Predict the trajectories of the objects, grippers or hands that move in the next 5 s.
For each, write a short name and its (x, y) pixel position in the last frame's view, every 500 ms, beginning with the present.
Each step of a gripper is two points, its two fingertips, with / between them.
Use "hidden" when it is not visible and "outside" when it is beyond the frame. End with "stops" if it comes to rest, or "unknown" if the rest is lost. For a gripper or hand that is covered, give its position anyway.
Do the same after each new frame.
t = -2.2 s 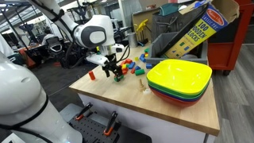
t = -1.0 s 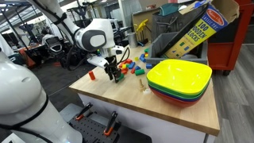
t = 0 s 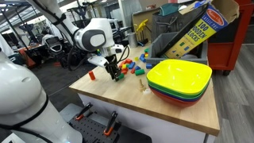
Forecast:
green cylinder block: (119, 77) (119, 73) (118, 70) (118, 66) (116, 68) (106, 70) (101, 67) (95, 66) (95, 69) (98, 71) (101, 70)
gripper: (117, 80)/(114, 79) (118, 78)/(115, 77) (115, 74)/(111, 74) (116, 69)/(112, 68) (115, 70)/(112, 68) (102, 73)/(101, 70) (95, 68)/(94, 64) (90, 66)/(90, 63) (88, 68)/(89, 65) (93, 71)/(94, 68) (97, 69)/(99, 67)

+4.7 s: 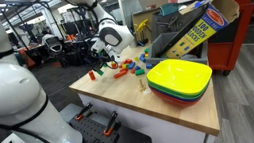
gripper: (95, 71)/(96, 68) (98, 68)/(100, 65) (98, 67)/(100, 64) (98, 68)/(100, 66) (98, 70)/(100, 67) (98, 70)/(100, 68) (98, 72)/(103, 67) (105, 75)/(109, 67) (111, 75)/(112, 66) (113, 68)/(109, 60) (110, 66)/(102, 60)

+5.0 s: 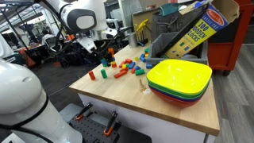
red cylinder block: (92, 75) (92, 75) (92, 75) (92, 75) (92, 75) (92, 75) (92, 75) (90, 75) (90, 72) (91, 71) (93, 69)
gripper: (110, 66)/(102, 60) (106, 65)/(98, 60) (99, 67)/(90, 62) (94, 69)/(85, 64) (94, 71)/(86, 65) (95, 75)/(87, 70) (94, 76)/(86, 72) (92, 76)/(88, 73) (92, 74)/(89, 72) (92, 68)/(89, 67) (95, 69)/(92, 68)

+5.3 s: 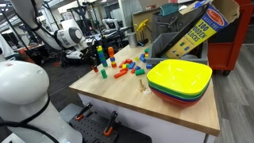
red cylinder block: (95, 68) (95, 70) (93, 72) stops
gripper: (96, 69)/(93, 68) (97, 70)/(94, 70) (95, 72)/(92, 72) (93, 73)/(90, 72) (94, 71)/(88, 71) (92, 68)/(84, 66) (94, 63)/(87, 60) (100, 63)/(93, 61) (105, 67)/(98, 65) (107, 72)/(101, 70) (106, 74)/(103, 73)

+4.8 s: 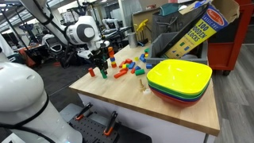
green cylinder block: (104, 74) (103, 74) (98, 70) (93, 66) (88, 65) (86, 65) (87, 65) stops
gripper: (106, 74)/(103, 72) (104, 74)/(102, 73) (100, 70)/(98, 69) (95, 65)/(93, 64) (90, 65)/(87, 64) (87, 64)/(85, 64) (88, 64)/(85, 63) stops

